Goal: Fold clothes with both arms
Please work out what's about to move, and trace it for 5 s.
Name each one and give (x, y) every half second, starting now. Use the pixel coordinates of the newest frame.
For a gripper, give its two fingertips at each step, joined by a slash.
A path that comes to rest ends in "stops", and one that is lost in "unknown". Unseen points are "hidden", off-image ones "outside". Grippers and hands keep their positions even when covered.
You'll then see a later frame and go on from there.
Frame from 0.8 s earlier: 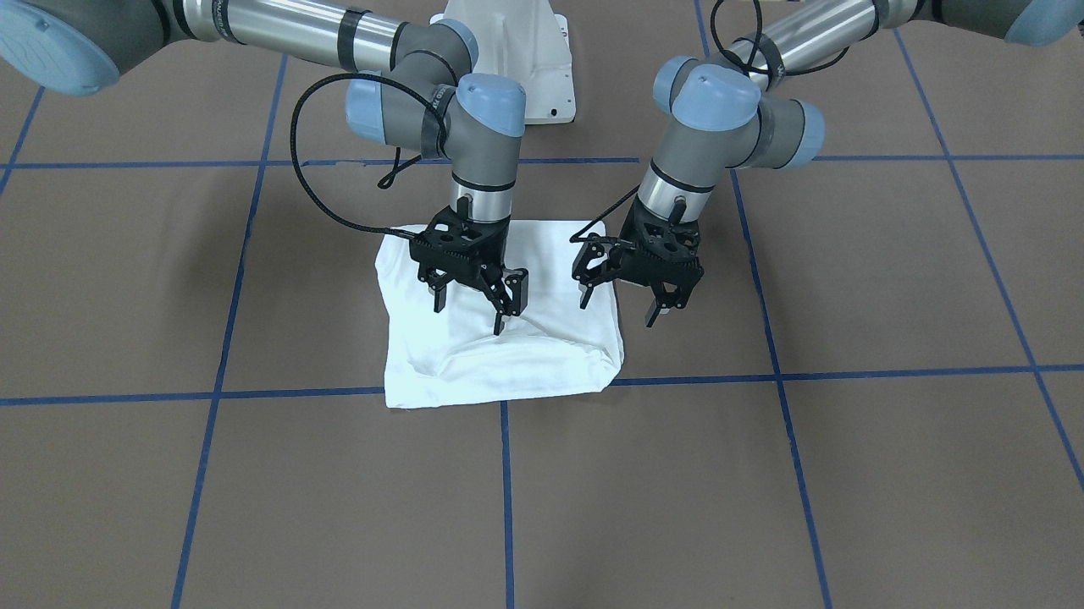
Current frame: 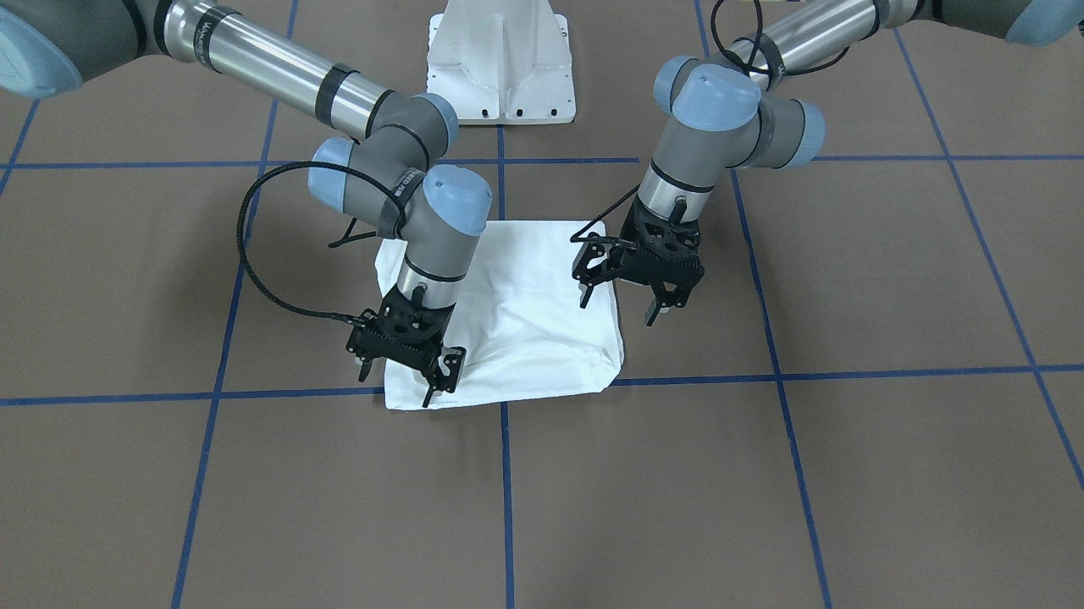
robot's left gripper: (645, 323)/(585, 306) (637, 329)/(578, 317) (613, 332)/(555, 322) (591, 338)/(533, 329) (624, 374)/(565, 372) (677, 414)/(615, 418) (722, 379)/(654, 371) (905, 279)/(828, 255) outside/(1073, 189) outside outside
robot's right gripper: (424, 403)/(366, 380) (410, 418)/(348, 395) (416, 402)/(351, 384) (412, 402)/(347, 384) (408, 402)/(344, 384) (410, 399)/(346, 381) (380, 369)/(312, 359) (183, 314)/(101, 317) outside outside outside

